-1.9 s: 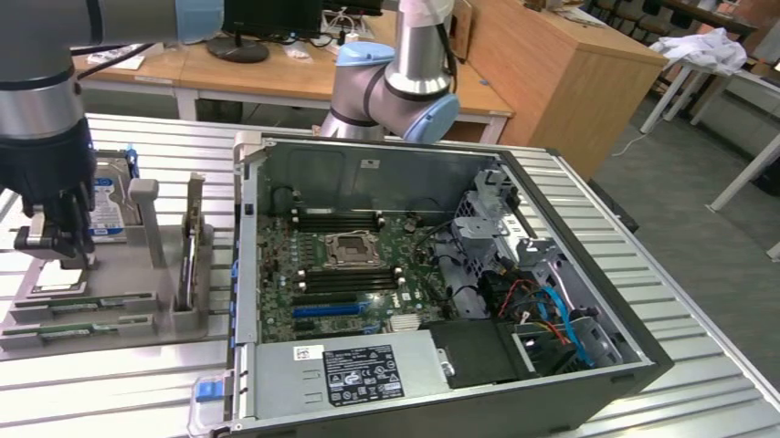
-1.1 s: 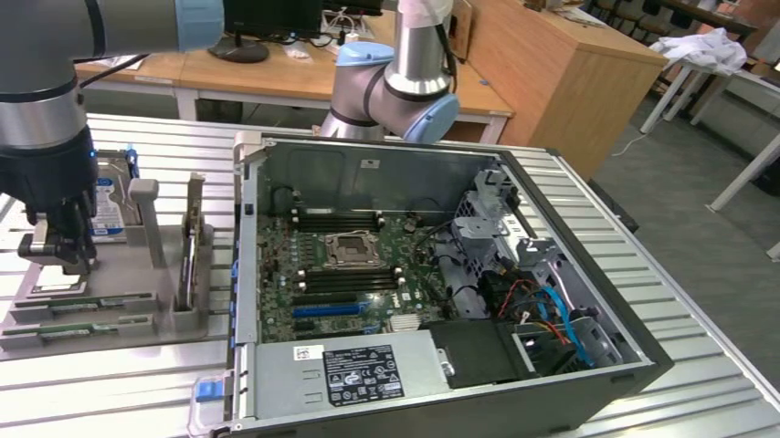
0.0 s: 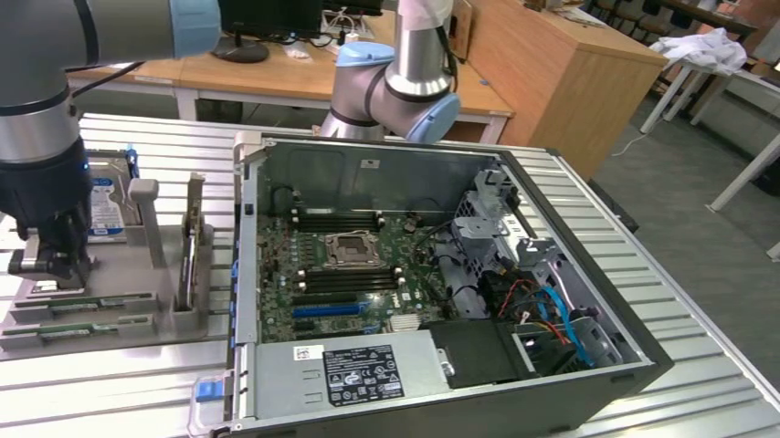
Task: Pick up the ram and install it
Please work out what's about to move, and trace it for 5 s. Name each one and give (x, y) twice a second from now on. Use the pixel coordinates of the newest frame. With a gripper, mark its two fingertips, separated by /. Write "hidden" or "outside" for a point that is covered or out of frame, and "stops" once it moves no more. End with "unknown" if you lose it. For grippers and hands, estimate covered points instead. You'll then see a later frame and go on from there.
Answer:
gripper: (79, 270)/(74, 284) (76, 278)/(70, 293) (75, 280)/(69, 296) (75, 282)/(69, 297) (76, 286)/(71, 301) (77, 287)/(71, 302) (76, 291)/(70, 306) (75, 293)/(69, 308) (75, 295)/(70, 310) (77, 300)/(71, 315) (79, 305)/(73, 320)

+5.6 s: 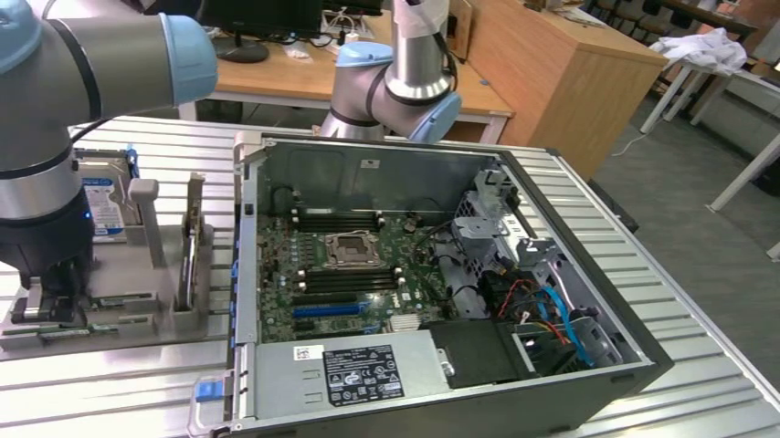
gripper: (80, 308)/(75, 324) (82, 308)/(77, 324) (92, 308)/(87, 323) (98, 307)/(93, 323) (99, 308)/(94, 324) (100, 313)/(96, 328) stops

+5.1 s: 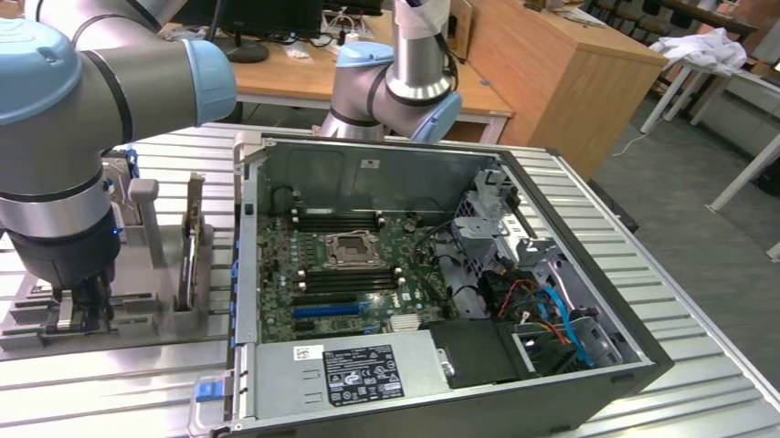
green RAM stick: (77, 330) (77, 330) (77, 330) (77, 330) (77, 329) (76, 328) (76, 327) (76, 326) (73, 321) (71, 314) (68, 305)
gripper: (102, 318)/(98, 333) (101, 321)/(99, 330) (101, 322)/(99, 329) (100, 324)/(100, 327) (100, 325)/(100, 326) (100, 325)/(100, 326) (100, 324)/(100, 325) (99, 321)/(99, 323) (97, 316)/(96, 317) (94, 309)/(94, 310) (91, 301)/(90, 303)

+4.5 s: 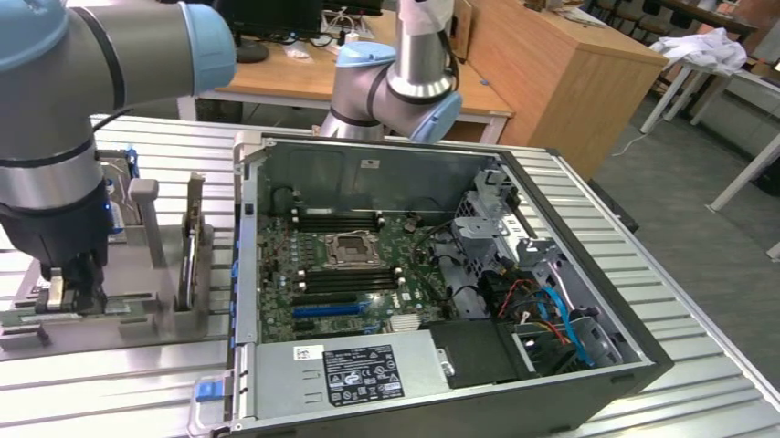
green RAM stick: (71, 314) (68, 305) (65, 297) (61, 286) (56, 275) (51, 263) (47, 252) (43, 241) (37, 229) (33, 218) (28, 206)
gripper: (94, 309)/(94, 310) (91, 301)/(90, 303) (87, 292)/(86, 293) (83, 281)/(82, 283) (79, 271)/(78, 272) (74, 260)/(74, 262) (70, 249)/(69, 250) (65, 237)/(64, 239) (60, 225)/(59, 226) (55, 212)/(54, 214) (50, 201)/(49, 202)

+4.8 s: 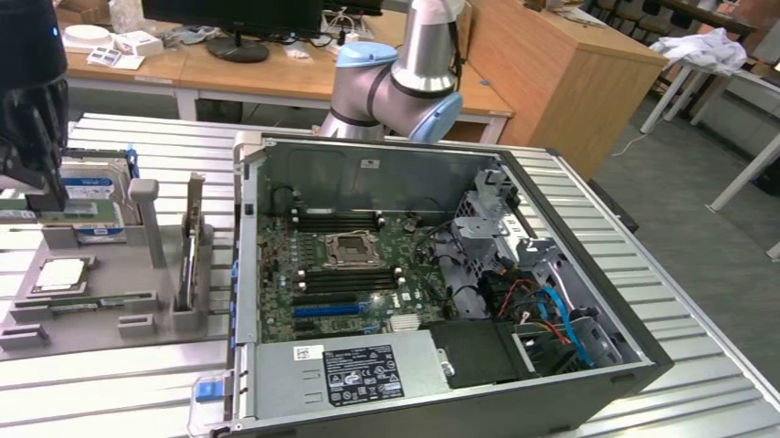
green RAM stick: (30, 212) (26, 202) (24, 198) (30, 198) (40, 198) (57, 199) (73, 200) (91, 200) (107, 200) (124, 200) (141, 201)
gripper: (52, 205)/(51, 207) (48, 194)/(47, 196) (47, 192)/(46, 193) (49, 192)/(48, 193) (64, 192)/(63, 194) (81, 193)/(81, 194) (100, 193)/(100, 195) (119, 194)/(118, 195) (136, 194)/(136, 195) (153, 194)/(153, 196) (170, 195)/(169, 196)

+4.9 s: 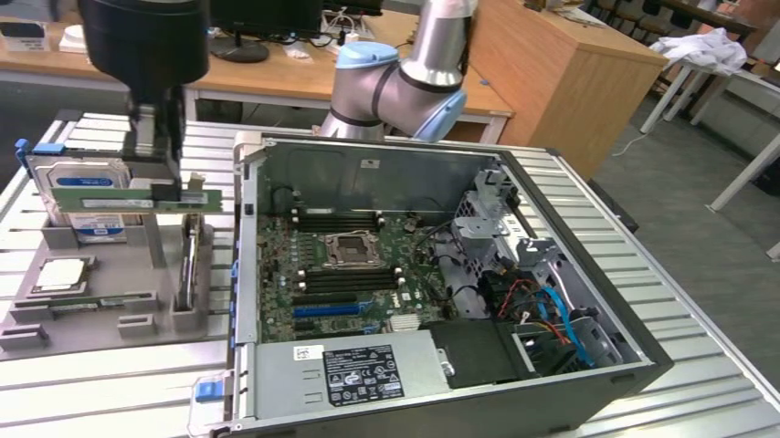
green RAM stick: (138, 201) (153, 201) (169, 202) (183, 202) (198, 202) (212, 202) (227, 202) (243, 202) (260, 203) (276, 203) (294, 203)
gripper: (167, 195)/(166, 196) (182, 195)/(182, 196) (197, 195)/(196, 197) (209, 196)/(209, 197) (223, 196)/(222, 197) (237, 196)/(237, 198) (251, 197)/(251, 198) (266, 197)/(266, 198) (281, 198)/(281, 199) (296, 198)/(296, 199) (311, 198)/(311, 200)

